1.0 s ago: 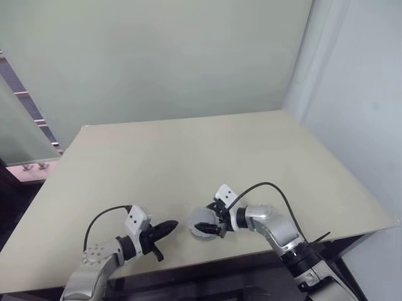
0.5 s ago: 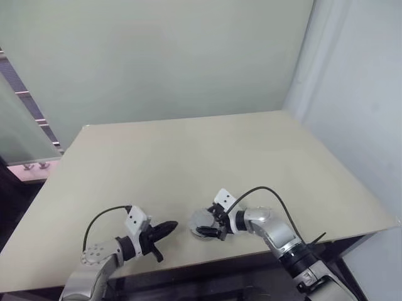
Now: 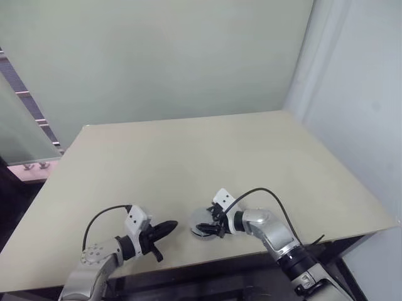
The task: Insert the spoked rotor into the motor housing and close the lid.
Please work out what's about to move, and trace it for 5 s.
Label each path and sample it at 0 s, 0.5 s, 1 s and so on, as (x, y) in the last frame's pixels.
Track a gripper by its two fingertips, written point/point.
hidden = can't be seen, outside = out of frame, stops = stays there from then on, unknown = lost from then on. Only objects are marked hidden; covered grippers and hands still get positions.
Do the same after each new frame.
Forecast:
round gray lid: (204, 221) (202, 222) (203, 222) (205, 222) (207, 222) (207, 222) (206, 222) (205, 220) (203, 218) (200, 220) (192, 206)
gray motor housing: (205, 226) (202, 226) (204, 226) (206, 226) (208, 226) (207, 226) (206, 225) (206, 224) (204, 222) (201, 223) (192, 209)
left gripper: (178, 223)/(176, 221) (178, 223)/(176, 221) (180, 222)/(178, 221) (195, 228)/(193, 226) (195, 225)/(194, 224) (196, 224)/(194, 223) (195, 224)/(194, 223) (194, 224)/(192, 223) (193, 224)/(191, 223) (183, 214)/(166, 209) (170, 212)/(171, 206)
right gripper: (196, 226)/(207, 209) (193, 227)/(205, 210) (195, 228)/(206, 211) (196, 228)/(206, 212) (199, 223)/(211, 208) (206, 212)/(219, 206) (209, 212)/(221, 219) (210, 215)/(219, 224) (211, 214)/(217, 221) (208, 216)/(214, 221) (203, 203)/(209, 210)

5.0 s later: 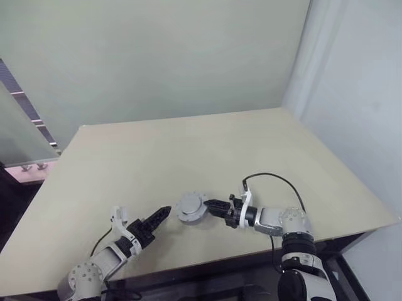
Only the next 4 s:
round gray lid: (192, 206) (192, 203) (187, 203) (186, 201) (176, 198) (146, 186) (139, 193) (135, 198) (134, 200)
gray motor housing: (192, 209) (192, 205) (187, 206) (186, 204) (176, 201) (146, 189) (139, 196) (136, 201) (134, 203)
left gripper: (170, 212)/(171, 206) (177, 214)/(180, 198) (187, 211)/(193, 196) (186, 204)/(189, 193) (176, 202)/(179, 191) (149, 195)/(152, 181) (143, 199)/(146, 186) (140, 197)/(134, 188) (143, 185)/(117, 184)
right gripper: (203, 203)/(209, 210) (203, 199)/(208, 206) (199, 200)/(204, 208) (197, 197)/(203, 204) (193, 196)/(201, 197) (195, 210)/(208, 190) (195, 214)/(208, 192) (197, 213)/(210, 192) (203, 210)/(215, 190)

